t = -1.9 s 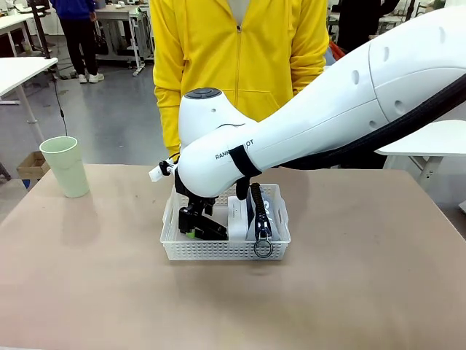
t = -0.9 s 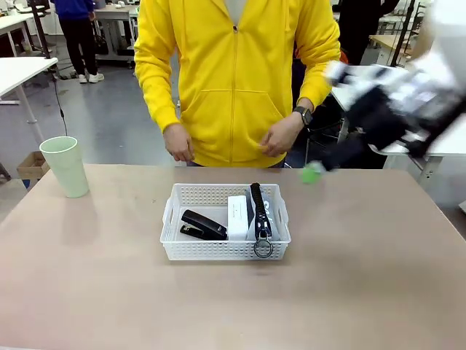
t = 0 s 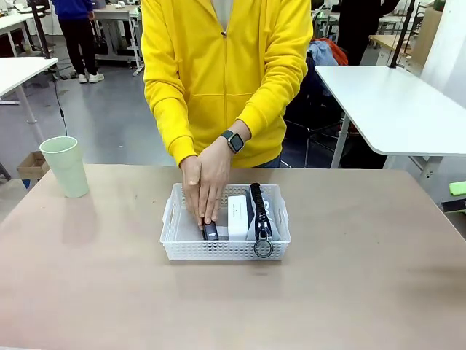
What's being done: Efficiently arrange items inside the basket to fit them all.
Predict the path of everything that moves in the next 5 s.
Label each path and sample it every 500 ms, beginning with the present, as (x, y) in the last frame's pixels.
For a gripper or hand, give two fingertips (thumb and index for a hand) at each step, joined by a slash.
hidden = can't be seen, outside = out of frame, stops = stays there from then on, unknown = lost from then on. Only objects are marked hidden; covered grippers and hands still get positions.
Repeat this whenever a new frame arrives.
black stapler: (208, 224) (221, 221) stops
hand on the left: (203, 211)/(202, 228) (212, 207)/(214, 225) (197, 173)/(195, 183) outside outside outside outside outside (193, 174)/(188, 183) stops
hand on the right: (192, 184)/(202, 217) (192, 183)/(211, 214) (232, 166)/(242, 179) (254, 161)/(259, 167) (258, 167)/(263, 175) (261, 174)/(267, 183) (268, 174)/(273, 183) (274, 174)/(279, 184) (279, 174)/(284, 184) stops
robot's left gripper: outside outside outside outside outside (1, 191)/outside (26, 204)/(16, 187) (22, 202)/(12, 185) (25, 186)/(8, 170) (52, 194)/(38, 180) (58, 194)/(44, 180)

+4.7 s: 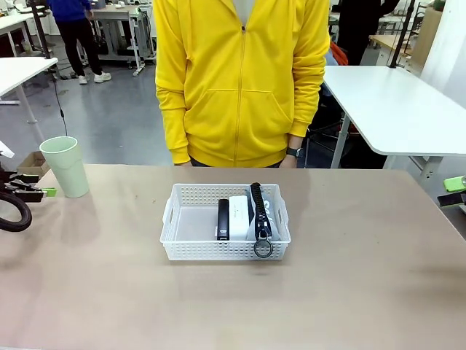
light green cup: (66, 166) (66, 166) (67, 166) (68, 166) (68, 166) (69, 165) (69, 165) (68, 164) (63, 161) (17, 192) (15, 192)
robot's left gripper: (56, 193)/(41, 180) (64, 196)/(51, 181) (73, 194)/(62, 178) (76, 187)/(66, 173) (75, 179)/(66, 167) (81, 175)/(72, 163) (83, 173)/(75, 161) (85, 171)/(77, 160) (79, 163)/(77, 161) (31, 197)/(34, 188) (21, 203)/(27, 185)

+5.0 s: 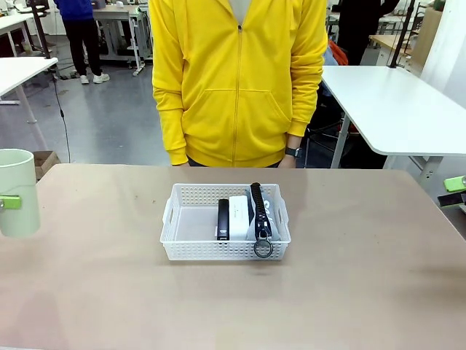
light green cup: (15, 192) (33, 171) (126, 159) (188, 192) (192, 189) (195, 185) (196, 188) (195, 197) (196, 202) (197, 210) (198, 216)
robot's left gripper: (21, 203)/(27, 185) (29, 176)/(32, 162) (145, 161)/(139, 156) (208, 196)/(196, 196) (206, 198)/(194, 198) (218, 186)/(197, 196) (213, 180)/(186, 192) (215, 188)/(185, 197) (212, 200)/(182, 206) (211, 217)/(182, 221) (214, 217)/(184, 219)

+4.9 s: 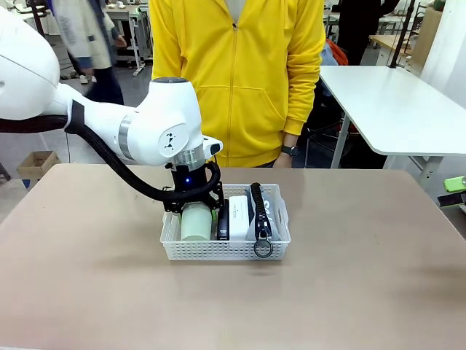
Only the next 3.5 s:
robot's left gripper: (213, 218)/(184, 220) (215, 217)/(182, 220) (216, 212)/(183, 215) (218, 177)/(184, 188) (147, 136)/(134, 168) (29, 153)/(52, 182) (17, 199)/(45, 218) (10, 191)/(39, 210)

